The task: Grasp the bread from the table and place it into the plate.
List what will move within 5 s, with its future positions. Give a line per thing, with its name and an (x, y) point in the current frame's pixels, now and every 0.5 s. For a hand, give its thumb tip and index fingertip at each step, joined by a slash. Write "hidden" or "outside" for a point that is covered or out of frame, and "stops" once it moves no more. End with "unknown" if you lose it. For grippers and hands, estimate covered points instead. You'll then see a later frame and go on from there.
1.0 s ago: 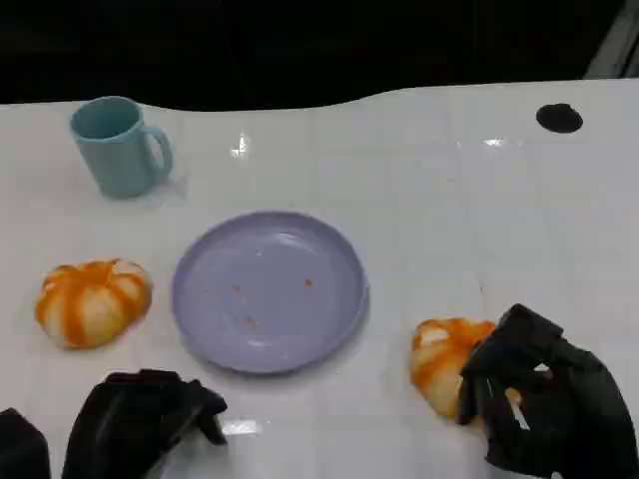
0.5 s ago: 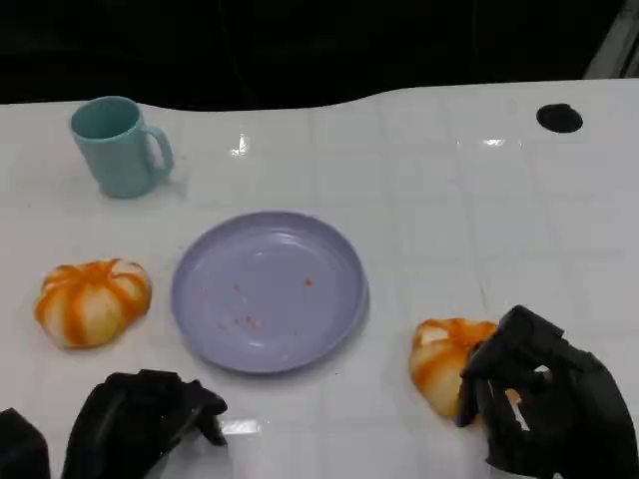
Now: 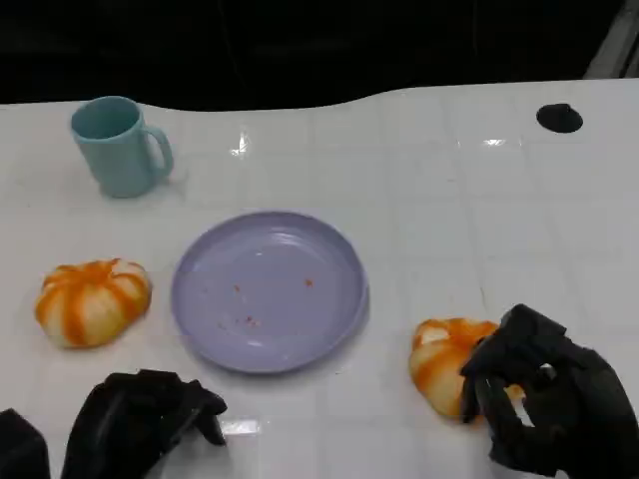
orange-striped bread roll: (467, 369) (467, 369) (467, 369) (467, 369) (467, 369) (467, 369) (466, 366) (445, 317) (390, 279) (326, 249) (289, 261)
right robot hand: (478, 376)/(467, 421) (466, 393)/(431, 342) (473, 403)/(428, 334) (479, 414)/(425, 326) (486, 423)/(425, 322) (489, 423)/(437, 334) (477, 405)/(447, 346) (462, 366)/(436, 304) (409, 330)/(384, 262) (353, 295)/(318, 235) (321, 304)/(282, 247)

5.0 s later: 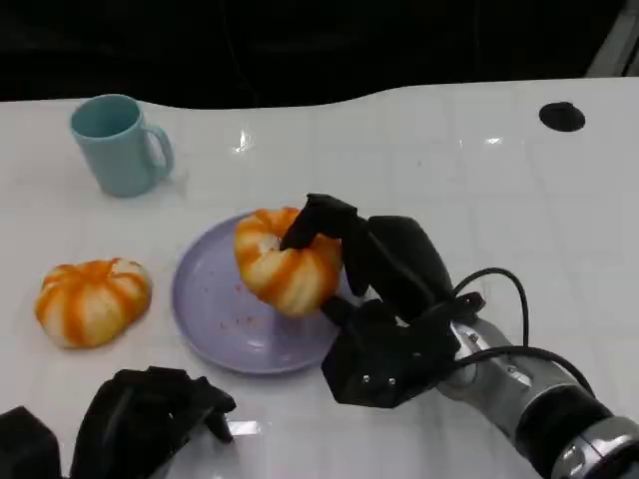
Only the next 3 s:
orange-striped bread roll: (289, 261) (236, 294) (228, 326) stops
right robot hand: (321, 304)/(282, 247) (284, 318)/(245, 244) (290, 320)/(256, 226) (341, 329)/(313, 226) (389, 352)/(367, 290) (436, 378)/(421, 371) (473, 398)/(463, 436)

